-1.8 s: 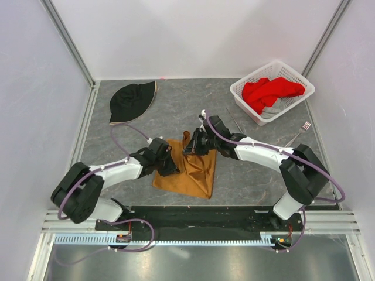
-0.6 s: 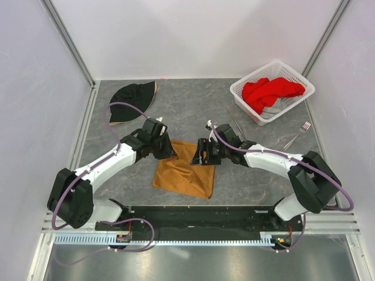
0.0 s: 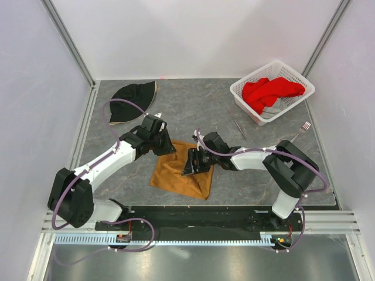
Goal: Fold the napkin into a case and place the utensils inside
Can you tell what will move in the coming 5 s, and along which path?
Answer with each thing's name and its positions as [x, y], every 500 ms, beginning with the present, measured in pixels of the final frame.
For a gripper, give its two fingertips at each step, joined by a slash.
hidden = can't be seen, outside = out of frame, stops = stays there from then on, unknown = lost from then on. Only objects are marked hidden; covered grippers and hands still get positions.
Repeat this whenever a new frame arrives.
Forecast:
orange-brown cloth napkin: [184, 170] [184, 170] [184, 170] [198, 163] [201, 158] stops
robot's left gripper: [174, 151]/[175, 150] [162, 144]/[164, 143] [175, 162]/[175, 162] [191, 173]/[191, 172] [190, 166]/[192, 166] [177, 172]/[183, 171] [177, 175]/[181, 174] [176, 177]/[178, 176] stops
robot's right gripper: [182, 174]/[189, 174] [166, 191]/[172, 188] [193, 171]/[196, 171] [200, 147]/[202, 147] [207, 147]/[214, 146] [220, 163]/[234, 164] [223, 165]/[236, 168] [223, 168]/[230, 171] [226, 173]/[231, 175] [229, 174]/[229, 174] [228, 174]/[228, 174]

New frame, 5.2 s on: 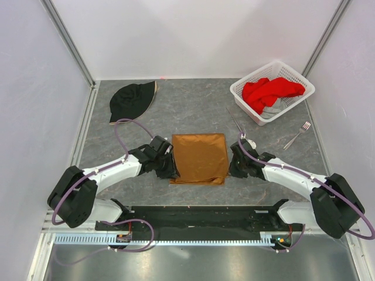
orange-brown cloth napkin: [199, 159] [199, 159] [199, 159] [198, 159] [197, 158] [197, 158] [196, 156] [196, 156] [194, 156] [193, 156] [191, 158]
robot's left gripper: [175, 177]/[180, 176] [176, 177]/[181, 176] [176, 178]/[180, 177] [176, 179]/[181, 178] [175, 177]/[180, 175] [173, 178]/[178, 177] [175, 162]/[175, 162] [170, 163]/[170, 163] [174, 147]/[174, 147] [169, 144]/[169, 144] [165, 165]/[165, 165]
robot's right gripper: [228, 174]/[228, 174] [227, 177]/[232, 179] [227, 176]/[231, 178] [226, 176]/[226, 176] [226, 173]/[226, 173] [226, 173]/[226, 173] [225, 163]/[225, 163] [221, 165]/[221, 165] [219, 153]/[219, 153] [218, 153]/[218, 153] [215, 168]/[215, 168]

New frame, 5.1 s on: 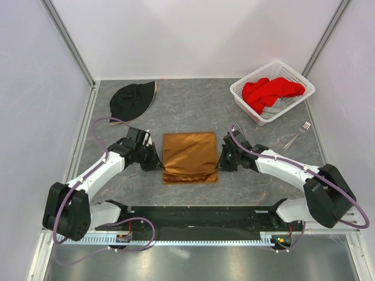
robot's left gripper: [164, 168]/[164, 168] [163, 177]/[163, 177] [165, 168]/[165, 168] [163, 179]/[163, 179] [164, 186]/[164, 186] [165, 171]/[167, 169] [166, 191]/[166, 191] [173, 190]/[173, 190] stops
robot's right gripper: [215, 169]/[215, 169] [216, 174]/[216, 174] [214, 167]/[214, 167] [217, 174]/[217, 174] [216, 178]/[216, 178] [209, 169]/[218, 171] [211, 180]/[211, 180] [220, 176]/[223, 177] [223, 178]/[225, 178] [222, 177]/[224, 177] [221, 175]/[222, 175]

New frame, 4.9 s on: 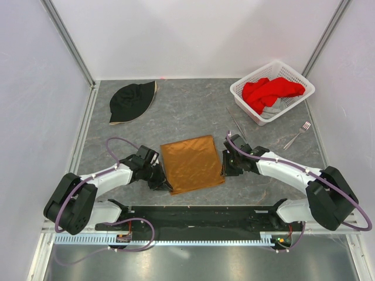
robot's left gripper: [172, 188]/[172, 188] [172, 188]/[172, 188] [172, 188]/[172, 188] [170, 189]/[170, 188] [170, 188]/[170, 188] [171, 189]/[171, 189] [171, 189]/[171, 189] [171, 189]/[171, 189] [170, 189]/[171, 189] [163, 179]/[167, 177] [176, 180]/[178, 179]
robot's right gripper: [221, 175]/[223, 175] [222, 177]/[223, 177] [221, 178]/[221, 178] [209, 168]/[209, 168] [184, 155]/[184, 155] [173, 150]/[173, 150] [169, 149]/[169, 149] [166, 149]/[166, 149] [165, 148]/[165, 148] [171, 133]/[178, 133] [190, 143]/[190, 143]

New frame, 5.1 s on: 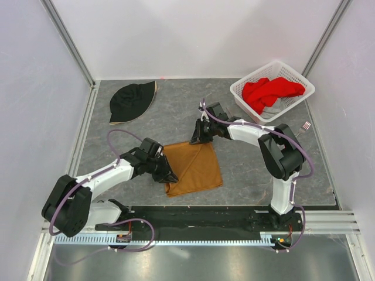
robot's left gripper: [176, 180]/[178, 180] [170, 182]/[171, 182] [170, 180]/[172, 179] [170, 188]/[172, 188] [160, 156]/[164, 153] [136, 151]/[140, 146] [138, 154]/[141, 150] [139, 155]/[142, 151] [138, 155]/[141, 151] [145, 159]/[151, 150] [160, 162]/[166, 154]
robot's right gripper: [191, 143]/[191, 143] [200, 142]/[200, 142] [201, 140]/[201, 140] [202, 143]/[203, 143] [196, 137]/[204, 135] [162, 183]/[170, 177] [163, 190]/[170, 185] [166, 191]/[172, 186] [168, 193]/[172, 190] [172, 189]/[172, 189] [177, 179]/[177, 179]

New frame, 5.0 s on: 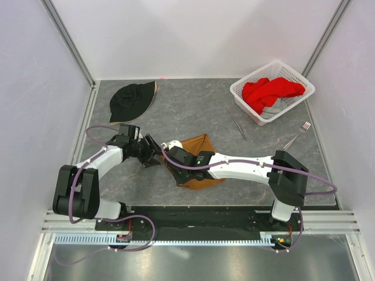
orange-brown cloth napkin: [194, 162] [194, 162] [174, 162] [131, 164] [150, 168] [166, 170] [169, 170] [169, 171] [168, 172] [170, 171] [182, 166]
robot's left gripper: [160, 162]/[167, 154] [162, 160]/[169, 153] [160, 151]/[160, 151] [124, 128]/[124, 128] [167, 146]/[167, 146] [182, 144]/[190, 141] [176, 138]/[187, 135] [174, 169]/[181, 166] [174, 161]/[180, 158] [170, 160]/[177, 157] [167, 157]/[173, 154]
robot's right gripper: [177, 179]/[177, 179] [177, 179]/[177, 179] [173, 179]/[173, 179] [121, 177]/[121, 177] [169, 185]/[169, 185] [192, 188]/[193, 188] [202, 182]/[209, 181] [188, 190]/[195, 189] [189, 190]/[197, 188] [198, 189]/[198, 189] [215, 176]/[216, 176]

